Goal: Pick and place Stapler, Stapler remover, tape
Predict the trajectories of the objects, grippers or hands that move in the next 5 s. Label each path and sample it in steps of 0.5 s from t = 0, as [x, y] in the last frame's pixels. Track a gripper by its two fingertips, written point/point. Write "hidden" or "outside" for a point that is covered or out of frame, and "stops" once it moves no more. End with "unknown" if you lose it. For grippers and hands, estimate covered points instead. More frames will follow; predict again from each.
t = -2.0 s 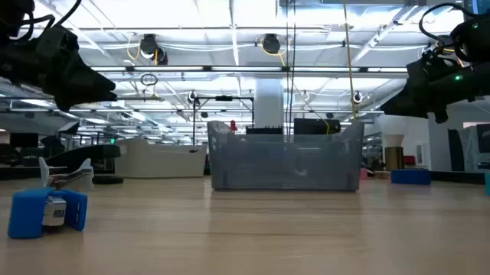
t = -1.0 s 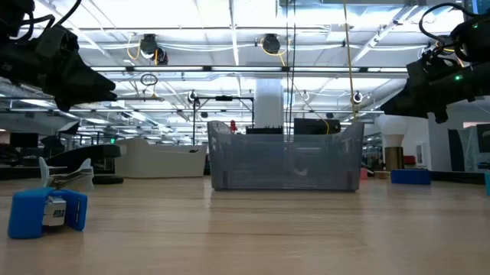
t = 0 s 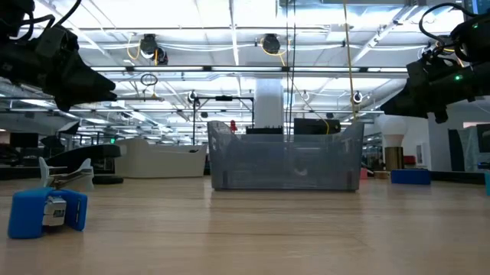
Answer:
robot's right gripper: [381, 111]/[384, 114] [381, 111]/[384, 114] [381, 111]/[384, 114] [381, 110]/[384, 113] [377, 95]/[380, 99] [377, 94]/[380, 98] [377, 92]/[380, 98] [374, 82]/[374, 90] [381, 41]/[377, 51] outside/[387, 6] [377, 17]/[373, 28]

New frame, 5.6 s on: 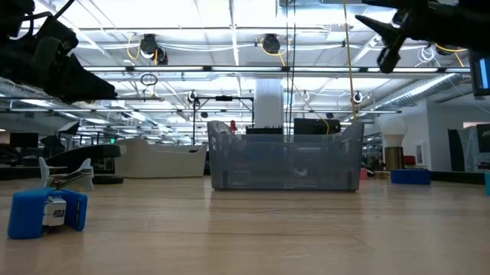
robot's right gripper: [357, 4]/[353, 17] [372, 2]/[370, 19] outside outside outside outside outside outside outside outside outside

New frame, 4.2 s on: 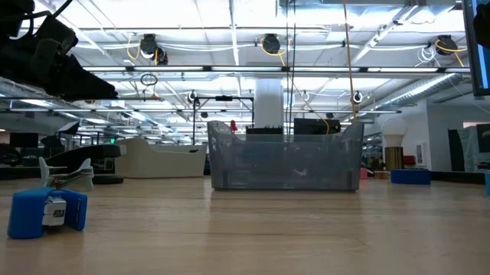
pale green stapler: hidden hidden hidden hidden hidden hidden hidden hidden [430, 63] [377, 57] [322, 60]
robot's left gripper: [118, 95]/[116, 90] [118, 95]/[116, 90] [118, 95]/[116, 91] [118, 95]/[116, 90] [118, 95]/[116, 90] [118, 94]/[116, 90] [118, 94]/[116, 90] [121, 80]/[121, 72] [123, 48]/[121, 32] [127, 32]/[124, 14] [185, 16]/[188, 4]
robot's right gripper: outside outside outside outside outside outside outside outside outside [360, 53]/[364, 67] [329, 73]/[330, 77]

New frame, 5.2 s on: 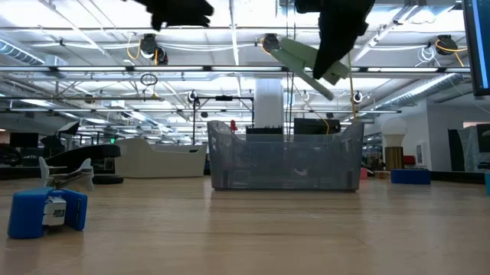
pale green stapler: [309, 65] [284, 61] [271, 60] [269, 61] [268, 60] [267, 59] [268, 60] [268, 61] [253, 71] [221, 97] [188, 122]
robot's left gripper: [211, 21]/[216, 12] [243, 21]/[249, 18] [248, 20]/[253, 17] [255, 26]/[260, 23] [257, 29]/[260, 29] [259, 34]/[260, 34] [274, 47]/[273, 49] [272, 51]/[271, 52] [262, 57]/[262, 58] [207, 81]/[209, 83] [172, 124]/[175, 128]
robot's right gripper: [317, 75]/[317, 77] [292, 72]/[293, 74] [276, 72]/[277, 73] [277, 72]/[277, 73] [275, 70]/[275, 72] [273, 67]/[274, 70] [275, 66]/[275, 69] [276, 67]/[276, 70] [276, 66]/[277, 71] [283, 66]/[282, 72] [304, 72]/[304, 78]

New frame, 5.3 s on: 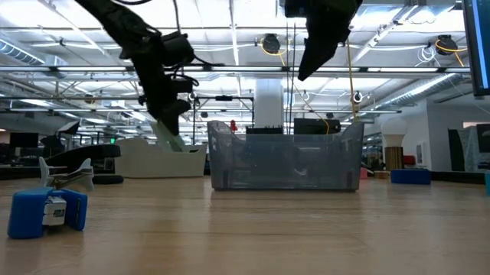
pale green stapler: [168, 137] [163, 144] [159, 147] [157, 149] [156, 156] hidden hidden hidden hidden hidden hidden
robot's left gripper: [173, 132]/[178, 134] [172, 138]/[177, 139] [168, 140]/[172, 142] [165, 145]/[170, 146] [160, 152]/[164, 154] [154, 156]/[159, 159] [167, 109]/[173, 110] [123, 92]/[118, 89] [120, 114]/[111, 114] [118, 129]/[110, 130] [109, 148]/[97, 148]
robot's right gripper: [304, 72]/[303, 78] [299, 70]/[300, 76] [297, 69]/[298, 76] [289, 64]/[291, 71] [289, 64]/[291, 71] [288, 63]/[292, 71] [288, 63]/[291, 71] [291, 65]/[292, 72] [292, 60]/[295, 65] [328, 38]/[330, 50] [355, 16]/[349, 36]

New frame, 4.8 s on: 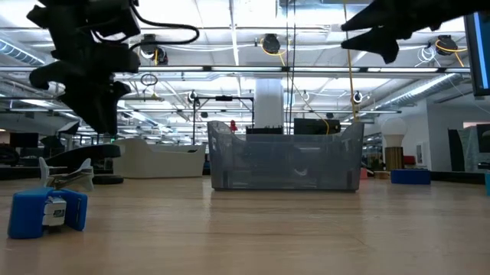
black stapler: [83, 164] [83, 166] [82, 166] [82, 166] [82, 166] [80, 166] [105, 145] [142, 118] [172, 97] [161, 123] [161, 133]
robot's left gripper: [116, 134]/[106, 135] [108, 150]/[96, 151] [111, 143]/[102, 144] [112, 140]/[98, 143] [115, 154]/[100, 155] [114, 175]/[102, 178] [109, 166]/[104, 166] [170, 88]/[170, 87] [192, 92]/[195, 92] [180, 120]/[184, 121] [176, 133]/[180, 133]
robot's right gripper: [343, 28]/[343, 44] [356, 17]/[350, 38] stops

